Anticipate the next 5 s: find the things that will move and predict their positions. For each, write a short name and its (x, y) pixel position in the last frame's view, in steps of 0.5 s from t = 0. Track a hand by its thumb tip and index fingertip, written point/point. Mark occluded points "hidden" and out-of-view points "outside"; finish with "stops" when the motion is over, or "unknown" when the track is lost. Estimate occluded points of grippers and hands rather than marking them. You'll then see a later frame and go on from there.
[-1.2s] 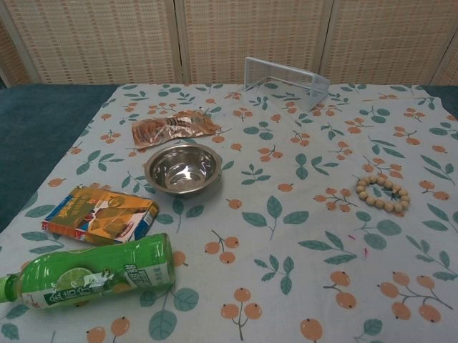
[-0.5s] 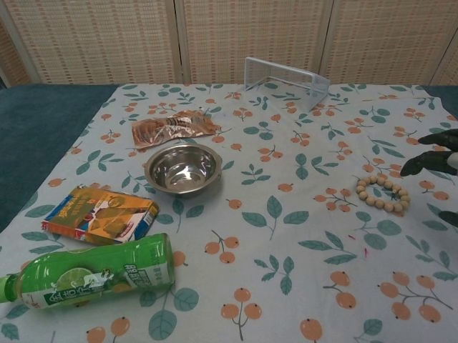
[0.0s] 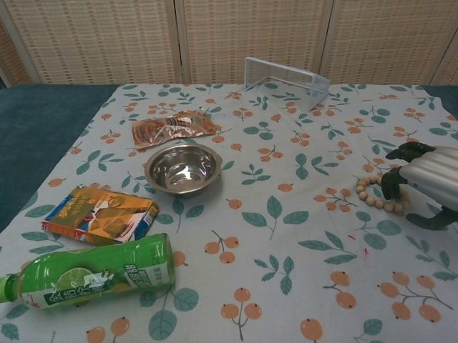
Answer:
wooden bead bracelet: (383, 194) (387, 194) (383, 177) (367, 146) (364, 137) (358, 156) (347, 168) (348, 169) (352, 173) (347, 185) (342, 193)
five-fingered robot hand: (407, 217)/(388, 198) (398, 211)/(389, 199) (385, 179)/(380, 171) (378, 131)/(370, 131) (388, 108)/(365, 117) (395, 116)/(348, 132) (381, 134)/(344, 149) (375, 151)/(349, 151) (377, 153)/(349, 157) (371, 152)/(342, 172) (364, 167)/(346, 179)

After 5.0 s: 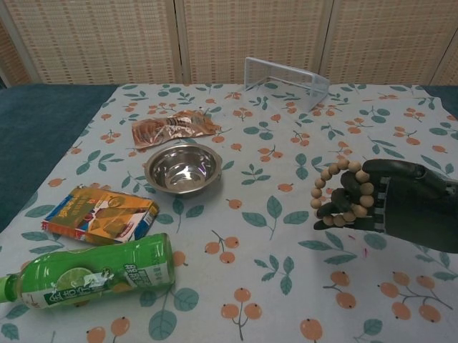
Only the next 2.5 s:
wooden bead bracelet: (342, 193) (331, 219) (328, 222) (335, 205) (346, 180) (355, 167)
five-fingered robot hand: (364, 167)/(346, 179) (348, 198)/(336, 219) (342, 207)/(334, 227) (350, 202)/(343, 216) (356, 185)/(346, 203) (360, 174)/(348, 187)

